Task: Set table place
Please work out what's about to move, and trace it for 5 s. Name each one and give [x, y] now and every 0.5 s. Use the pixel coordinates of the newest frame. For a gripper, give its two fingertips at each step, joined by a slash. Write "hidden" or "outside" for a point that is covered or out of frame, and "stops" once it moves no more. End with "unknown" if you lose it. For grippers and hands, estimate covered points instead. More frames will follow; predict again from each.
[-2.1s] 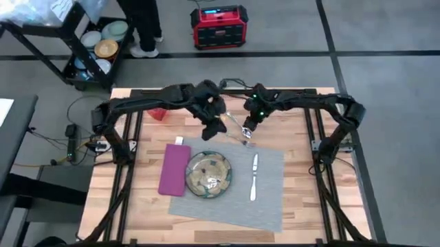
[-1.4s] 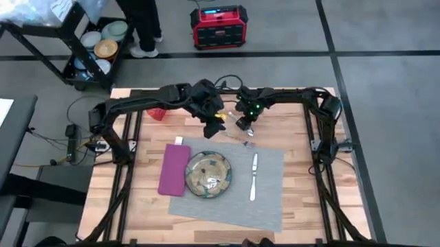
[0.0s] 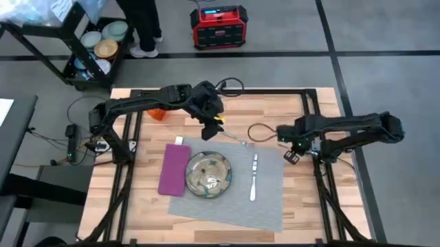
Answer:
silver spoon: [291, 150] [285, 160] [283, 163] [282, 163] [282, 163] [281, 162] [277, 158] [274, 146] [274, 142] stops
right gripper: [289, 150]/[291, 148] [282, 161]/[284, 158] [280, 164]/[282, 161] [280, 164]/[282, 161] [280, 164]/[282, 161] [279, 163]/[281, 161] [276, 159]/[278, 156] [274, 148]/[272, 145] [275, 143]/[272, 141] stops

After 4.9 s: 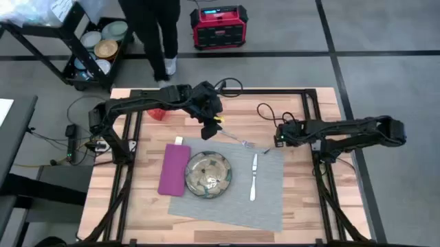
silver spoon: [276, 141] [269, 136] [263, 131] [260, 129] [260, 129] [261, 128] [265, 134] [264, 155] [263, 170] [264, 182] [265, 186]
left gripper: [223, 123]/[217, 117] [225, 123]/[218, 116] [226, 123]/[220, 116] [226, 128]/[221, 121] [227, 133]/[223, 126] [227, 134]/[223, 128] [226, 134]/[223, 128] [226, 131]/[222, 124] stops
right gripper: [276, 143]/[274, 140] [270, 139]/[270, 135] [264, 136]/[266, 129] [259, 135]/[264, 128] [258, 132]/[262, 128] [260, 130]/[263, 127] [264, 136]/[267, 134] [264, 157]/[267, 155] [263, 172]/[266, 170] [263, 183]/[267, 181] [264, 187]/[267, 185]

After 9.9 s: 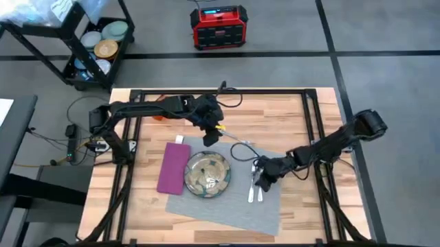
silver fork: [236, 139] [236, 139] [236, 139] [236, 139] [236, 138] [214, 107] [189, 97] [179, 127] [175, 155] [175, 164] [175, 165]
left gripper: [225, 131]/[221, 124] [225, 139]/[227, 126] [235, 141]/[239, 129] [245, 145]/[246, 134] [242, 143]/[243, 137] [222, 109]/[222, 106] [194, 94]/[191, 92] [182, 122]/[179, 122] [178, 150]/[174, 150] [176, 152]/[171, 151] [173, 137]/[165, 134]
right gripper: [256, 183]/[263, 178] [257, 152]/[259, 150] [258, 130]/[259, 128] [266, 122]/[267, 120] [271, 120]/[271, 118] [272, 120]/[273, 118] [279, 122]/[280, 120] [282, 124]/[282, 122] stops

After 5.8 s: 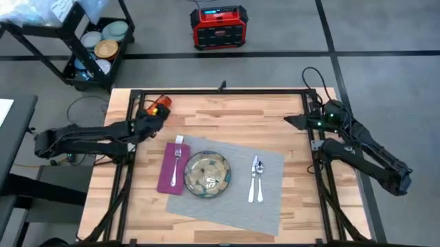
orange cup: [159, 108] [159, 108] [159, 108] [175, 100] [210, 104] [231, 120] [243, 129] [247, 131] [250, 128] stops
left gripper: [168, 113]/[155, 105] [165, 111]/[154, 103] [166, 106]/[159, 100] [182, 97]/[177, 93] [216, 100]/[212, 96] [235, 118]/[235, 114] [246, 129]/[246, 124] [248, 130]/[247, 125] [247, 123]/[242, 118] [243, 118]/[236, 114] [230, 120]/[228, 116]
right gripper: [284, 119]/[285, 117] [282, 117]/[283, 115] [281, 115]/[282, 113] [282, 112]/[283, 110] [282, 112]/[283, 110] [282, 108]/[283, 106] [277, 101]/[278, 99] [271, 98]/[272, 96] [270, 106]/[271, 104] [268, 113]/[269, 111] [259, 119]/[261, 115]

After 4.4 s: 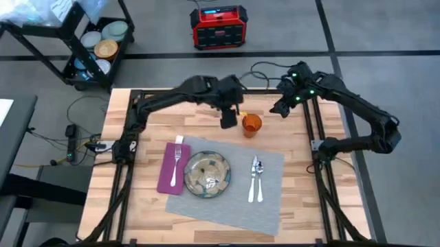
orange cup: [252, 126] [252, 126] [252, 126] [252, 128] [259, 126] stops
left gripper: [246, 118]/[238, 113] [233, 120]/[229, 115] [221, 111]/[217, 102] [212, 114]/[208, 105] [210, 115]/[206, 106] [204, 122]/[200, 114] [196, 136]/[193, 128] [190, 176]/[187, 167] [193, 190]/[189, 182] [197, 196]/[193, 188] [198, 194]/[194, 187]
right gripper: [269, 112]/[271, 110] [261, 118]/[263, 114] [255, 123]/[258, 119] [253, 127]/[257, 123] [259, 125]/[264, 121] [265, 122]/[269, 118] [271, 125]/[274, 121] [282, 159]/[285, 156] [280, 174]/[283, 170] [276, 175]/[278, 173] [273, 170]/[276, 167]

